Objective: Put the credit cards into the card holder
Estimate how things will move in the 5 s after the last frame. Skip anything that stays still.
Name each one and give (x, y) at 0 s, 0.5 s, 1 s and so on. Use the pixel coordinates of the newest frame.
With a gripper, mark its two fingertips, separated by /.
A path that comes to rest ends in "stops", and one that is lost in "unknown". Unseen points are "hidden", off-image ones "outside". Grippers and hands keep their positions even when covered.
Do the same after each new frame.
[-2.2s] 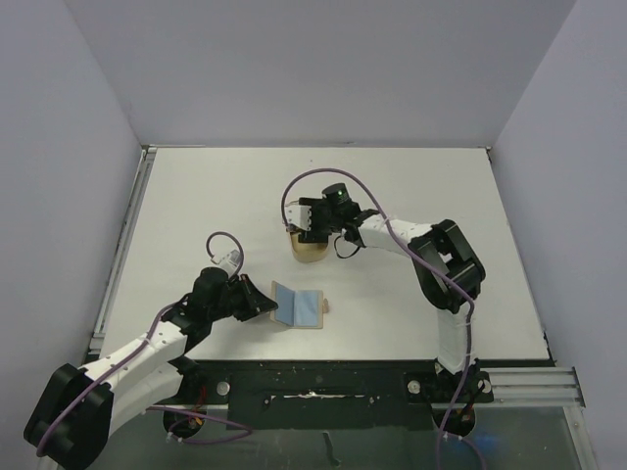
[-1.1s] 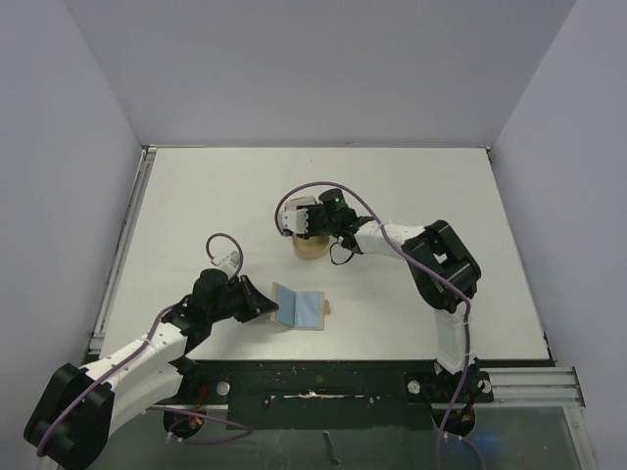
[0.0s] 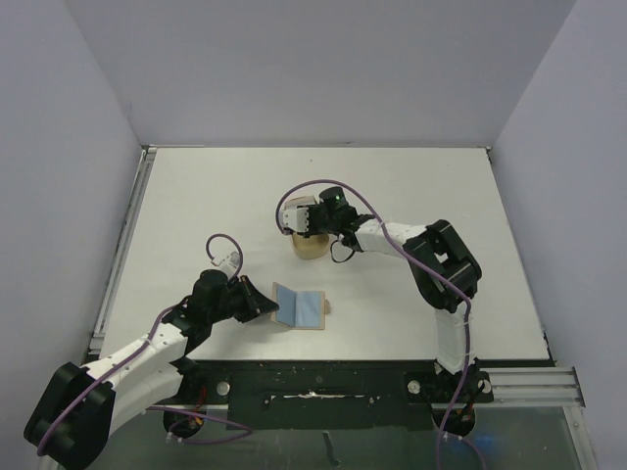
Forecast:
beige oval card tray: (307, 227) (306, 226) (306, 224) (306, 224) (306, 224) (306, 224) (305, 223) (304, 222) (302, 218) stops
robot's right gripper: (308, 217)/(308, 211) (308, 214)/(308, 211) (309, 211)/(309, 210) (312, 213)/(312, 211) (309, 208)/(309, 203) (307, 220)/(306, 208) (305, 211)/(304, 201) (304, 207)/(304, 206) (307, 206)/(307, 206) (308, 204)/(308, 204) (294, 243)/(294, 243)

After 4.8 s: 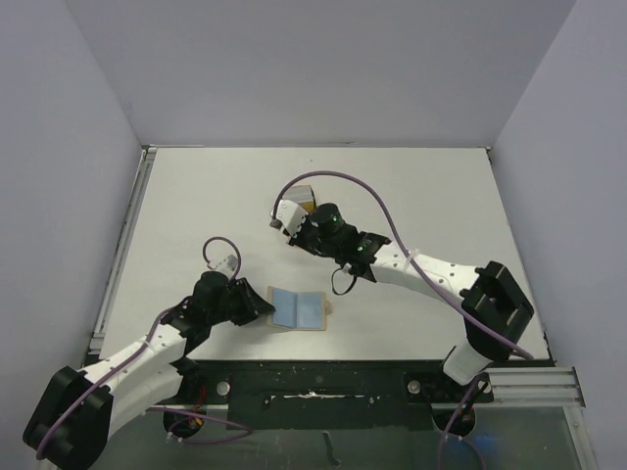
gold credit card: (298, 239) (302, 259) (301, 289) (300, 298) (300, 301) (300, 304) (299, 306) (299, 307) (299, 308) (297, 309) (291, 309)
robot's right gripper: (296, 230)/(296, 230) (307, 262)/(307, 262) (307, 295)/(307, 295) (307, 301)/(307, 301) (306, 301)/(306, 301) (309, 309)/(309, 309) (308, 310)/(308, 310) (307, 312)/(307, 312) (307, 313)/(307, 313) (307, 315)/(308, 315) (299, 315)/(302, 315)

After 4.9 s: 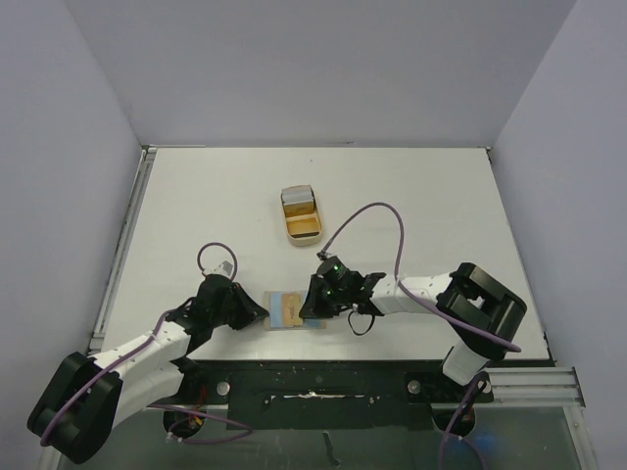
robot's right gripper: (301, 316)/(302, 316) (295, 311)/(305, 312) (291, 309)/(298, 310) (287, 309)/(292, 309) (287, 305)/(296, 306) (286, 306)/(296, 306) (281, 306)/(290, 307) (292, 305)/(302, 305) (307, 262)/(317, 260) (335, 201)/(344, 199) (320, 214)/(328, 214)

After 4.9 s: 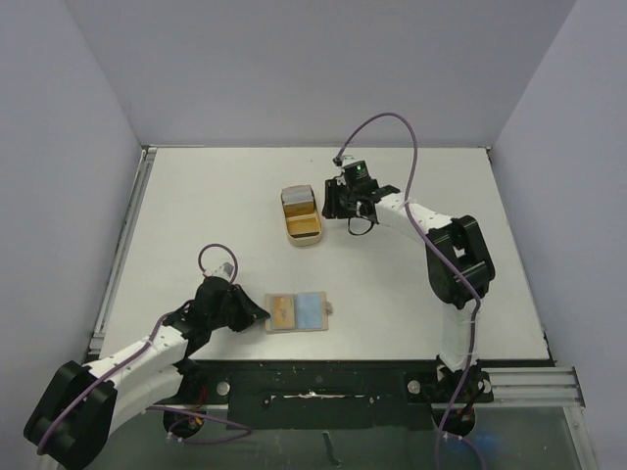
beige oval card tray: (302, 215) (302, 215) (302, 215) (305, 218) (312, 224) stops
robot's right gripper: (324, 214)/(333, 213) (315, 212)/(322, 213) (317, 213)/(320, 214) (319, 214)/(321, 214) (328, 224)/(330, 225) (329, 237)/(336, 241) (332, 230)/(349, 234) (328, 212)/(342, 203) (313, 222)/(322, 207) (313, 224)/(319, 207) (317, 215)/(321, 205)

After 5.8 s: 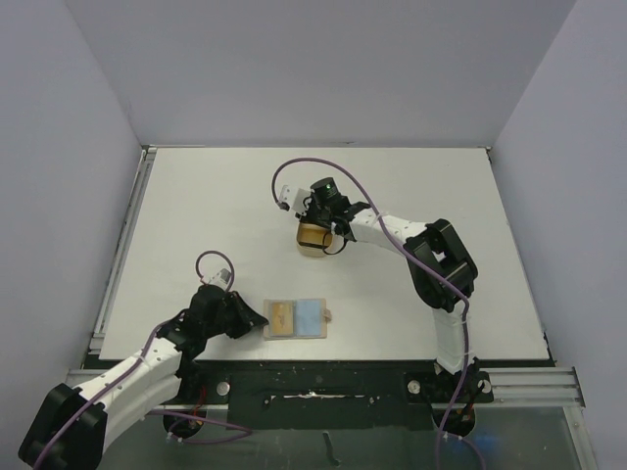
gold credit card: hidden hidden hidden (318, 219) (303, 245) (288, 266) (285, 273) (283, 298) (285, 317) stops
robot's left gripper: (267, 321)/(267, 321) (267, 321)/(267, 321) (267, 321)/(267, 321) (263, 319)/(267, 316) (264, 290)/(273, 283) (275, 273)/(280, 268) (279, 269)/(279, 269) (278, 296)/(278, 296) (281, 312)/(281, 312) stops
robot's right gripper: (318, 213)/(319, 209) (318, 210)/(319, 208) (317, 209)/(317, 209) (318, 208)/(318, 208) (308, 243)/(308, 243) (297, 266)/(297, 266) (293, 276)/(296, 276) (310, 301)/(325, 300) (324, 311)/(338, 308) (331, 310)/(336, 309) (335, 313)/(336, 313)

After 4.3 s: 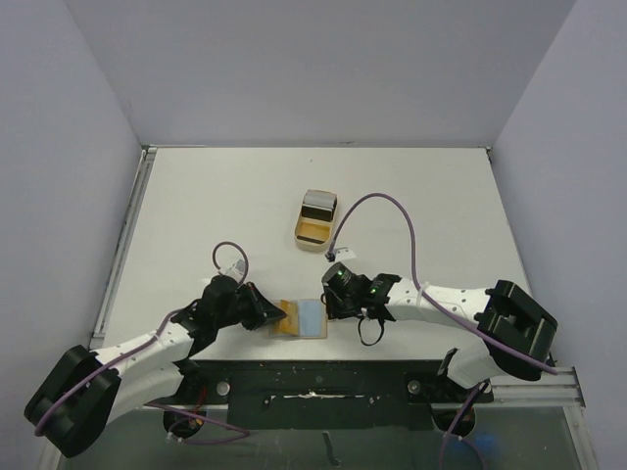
robot's left gripper: (285, 313)/(285, 313) (284, 315)/(284, 315) (287, 314)/(287, 314) (287, 312)/(287, 312) (288, 312)/(288, 312) (289, 313)/(289, 313) (290, 314)/(290, 314) (293, 314)/(293, 314) (291, 313)/(296, 311) (292, 315)/(293, 314) (295, 316)/(301, 313)
robot's right gripper: (329, 311)/(336, 310) (335, 313)/(336, 313) (336, 313)/(336, 313) (335, 313)/(338, 313) (321, 303)/(327, 302) (320, 313)/(323, 312) (321, 312)/(323, 312) (322, 312)/(323, 312) (327, 316)/(330, 315) stops

